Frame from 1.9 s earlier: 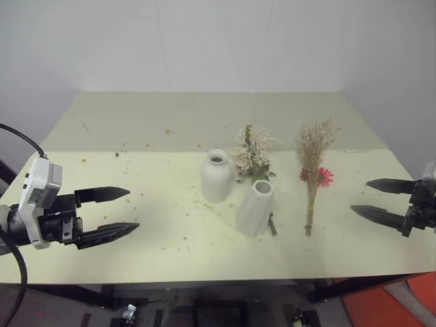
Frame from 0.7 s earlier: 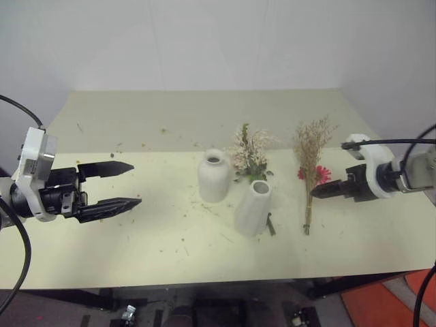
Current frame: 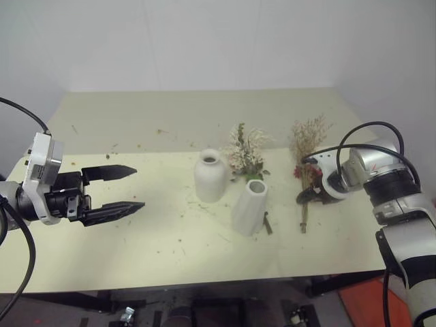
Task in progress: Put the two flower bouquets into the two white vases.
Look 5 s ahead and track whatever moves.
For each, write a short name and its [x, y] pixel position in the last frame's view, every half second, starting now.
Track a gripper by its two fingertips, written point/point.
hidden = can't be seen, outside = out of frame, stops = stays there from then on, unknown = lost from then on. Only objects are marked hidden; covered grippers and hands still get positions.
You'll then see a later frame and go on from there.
brown dried bouquet with red flowers: [307, 163] [317, 104] [328, 45] [264, 44] [221, 54] [207, 68] [200, 94] [193, 111] [192, 110] [191, 110] [188, 109]
left gripper: [137, 170]/[145, 204] [136, 164]/[145, 196] [134, 158]/[146, 188] [132, 163]/[143, 193] [130, 166]/[142, 196] [129, 166]/[141, 196] [129, 165]/[141, 195] [131, 163]/[142, 193] [134, 163]/[145, 193] [135, 168]/[147, 198] [137, 172]/[149, 202]
right gripper: [300, 196]/[296, 201] [301, 137]/[297, 140] [302, 77]/[298, 79] [241, 80]/[238, 82] [205, 99]/[201, 101] [198, 119]/[194, 122] [208, 131]/[194, 143] [237, 141]/[221, 166] [262, 136]/[256, 142] [256, 155]/[252, 159] [248, 169]/[244, 175]

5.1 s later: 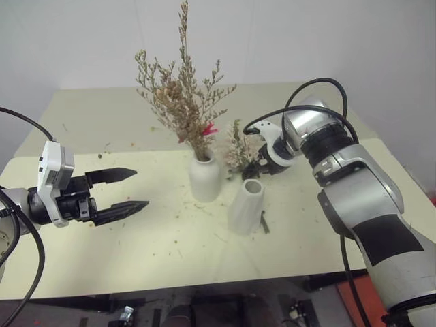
cream bouquet with pink roses: [245, 163] [245, 163] [254, 155] [286, 115] [318, 75] [344, 42] [317, 52] [294, 69] [288, 80] [281, 90] [268, 107]
left gripper: [137, 172]/[149, 202] [135, 172]/[148, 203] [135, 172]/[148, 202] [138, 169]/[150, 199] [141, 165]/[152, 196] [144, 164]/[152, 196] [149, 163]/[155, 196] [153, 170]/[155, 204] stops
right gripper: [247, 172]/[243, 178] [249, 175]/[246, 180] [256, 172]/[254, 175] [278, 144]/[276, 147] [300, 116]/[297, 119] [322, 77]/[319, 80] [297, 91]/[294, 95] [275, 121]/[271, 125] [269, 133]/[266, 139] [264, 146]/[260, 153] [267, 155]/[262, 171]

